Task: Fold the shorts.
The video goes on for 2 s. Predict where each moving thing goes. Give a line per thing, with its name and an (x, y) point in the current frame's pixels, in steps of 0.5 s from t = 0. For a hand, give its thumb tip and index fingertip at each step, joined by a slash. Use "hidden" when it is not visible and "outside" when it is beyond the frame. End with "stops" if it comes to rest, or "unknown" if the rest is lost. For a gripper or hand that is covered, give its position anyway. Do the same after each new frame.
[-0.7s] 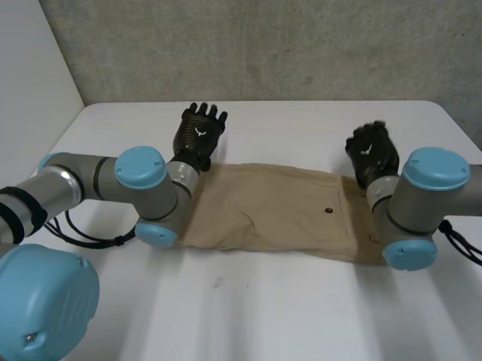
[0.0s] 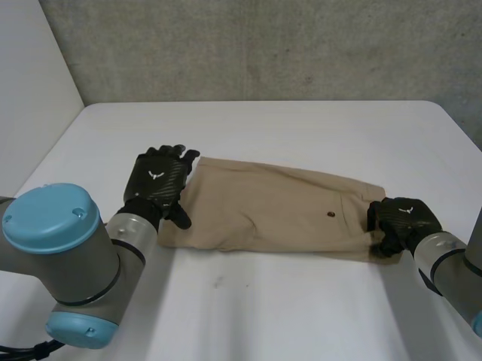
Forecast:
khaki shorts: (279, 211) (318, 222) (280, 229) (281, 235) (281, 235)
left robot hand: (187, 225)/(197, 153) (179, 217)/(188, 143) (187, 210)/(197, 135) (229, 192)/(237, 116) (201, 134)/(199, 41)
right robot hand: (377, 250)/(371, 226) (421, 237)/(400, 212) (269, 266)/(217, 218) (313, 204)/(296, 139) (347, 144)/(340, 65)

